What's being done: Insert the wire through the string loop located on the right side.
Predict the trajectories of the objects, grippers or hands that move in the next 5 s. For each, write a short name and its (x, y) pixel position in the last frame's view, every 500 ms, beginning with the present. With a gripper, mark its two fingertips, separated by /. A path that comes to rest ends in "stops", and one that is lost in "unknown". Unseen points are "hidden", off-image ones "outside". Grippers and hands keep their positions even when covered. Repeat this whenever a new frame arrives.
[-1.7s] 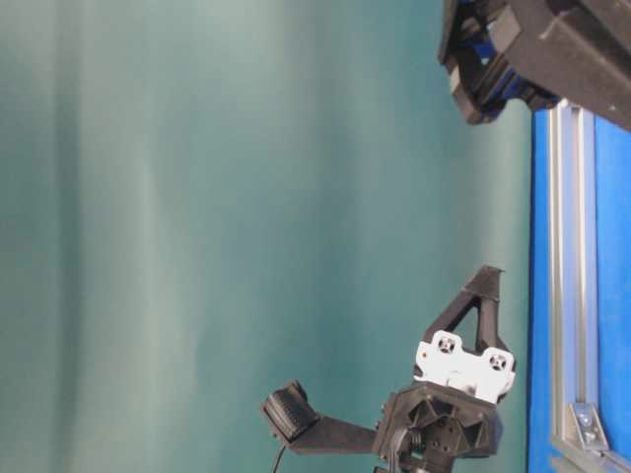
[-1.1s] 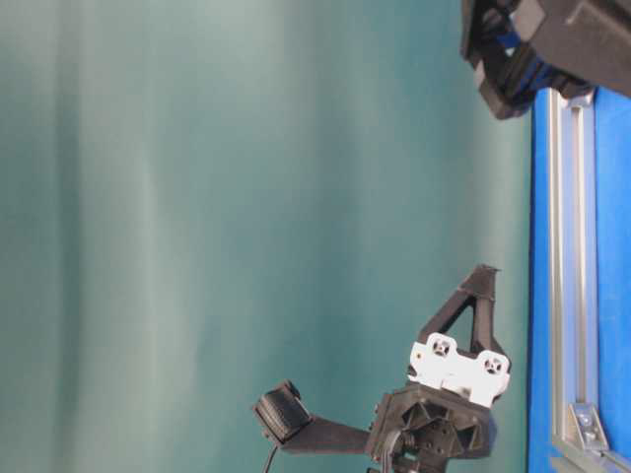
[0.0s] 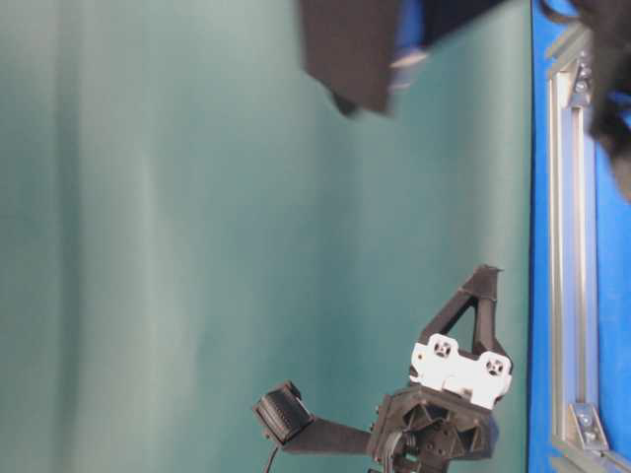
left gripper: (492, 267)/(490, 267) (496, 270)/(494, 270) (500, 272)/(498, 272) stops

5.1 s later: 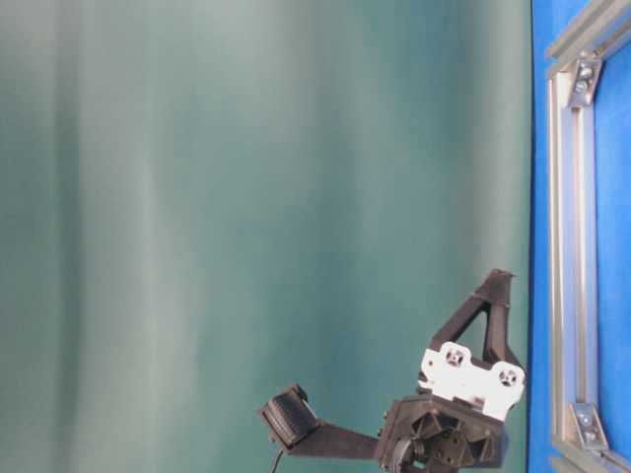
left gripper: (505, 271)/(503, 271) (506, 270)/(504, 270) (507, 269)/(505, 269) (507, 269)/(505, 269) (508, 268)/(506, 268) (508, 268)/(506, 268) (508, 268)/(506, 268) (509, 267)/(507, 267) (510, 267)/(508, 267) (510, 267)/(508, 267) (536, 211)/(534, 211)

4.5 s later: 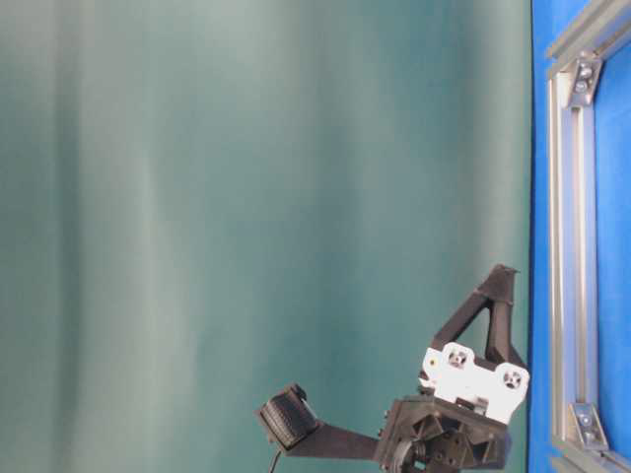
left gripper: (510, 267)/(508, 267) (537, 209)/(534, 210) (564, 151)/(561, 152) (587, 103)/(583, 105) outside outside outside outside outside outside outside

